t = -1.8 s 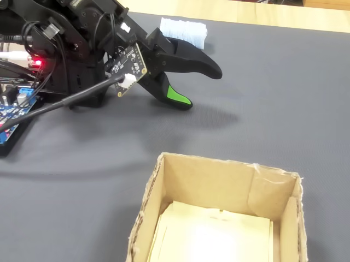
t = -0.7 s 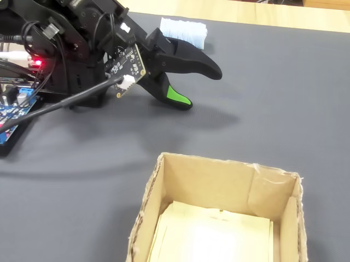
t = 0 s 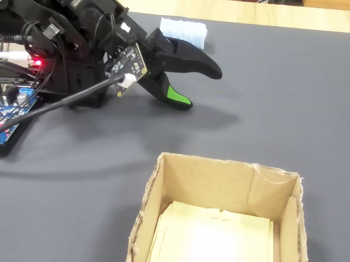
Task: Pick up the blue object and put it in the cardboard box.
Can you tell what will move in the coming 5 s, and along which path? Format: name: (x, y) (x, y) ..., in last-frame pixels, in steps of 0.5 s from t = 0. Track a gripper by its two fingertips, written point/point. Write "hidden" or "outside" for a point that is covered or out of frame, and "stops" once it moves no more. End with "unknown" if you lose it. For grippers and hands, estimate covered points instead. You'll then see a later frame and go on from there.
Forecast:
light blue cloth roll: (183, 34) (183, 34) (183, 34) (183, 34) (183, 34) (183, 34) (183, 34) (183, 34) (184, 35) (187, 35) (194, 31)
gripper: (212, 84)/(190, 101) (212, 78)/(191, 98) (209, 66)/(190, 88) (203, 55)/(189, 79) (192, 44)/(181, 68) (190, 27)/(181, 51) (191, 10)/(183, 32) (175, 7)/(171, 25) (168, 25)/(166, 39) (169, 28)/(168, 35) (183, 8)/(179, 18)

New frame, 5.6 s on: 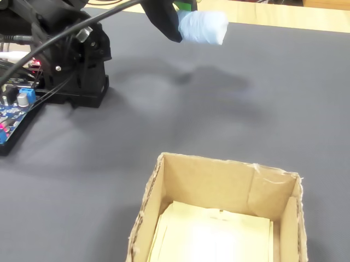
light blue cloth roll: (202, 27) (219, 42) (244, 45) (238, 64) (220, 85) (207, 154) (214, 242) (232, 253) (238, 258) stops
gripper: (193, 16)/(186, 28) (221, 27)/(212, 39) (258, 23)/(247, 37) (263, 47)/(253, 60) (255, 56)/(248, 69) (243, 152)/(237, 155) (252, 168)/(239, 169) (285, 109)/(263, 123) (278, 24)/(253, 56) (234, 74)/(211, 94) (219, 82)/(197, 100)

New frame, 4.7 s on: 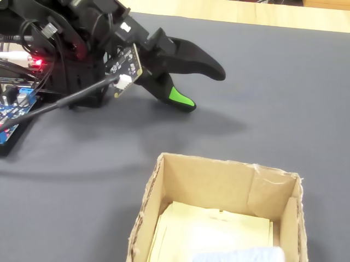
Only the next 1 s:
gripper: (223, 79)/(201, 98) (215, 86)/(192, 102) (212, 88)/(190, 103)

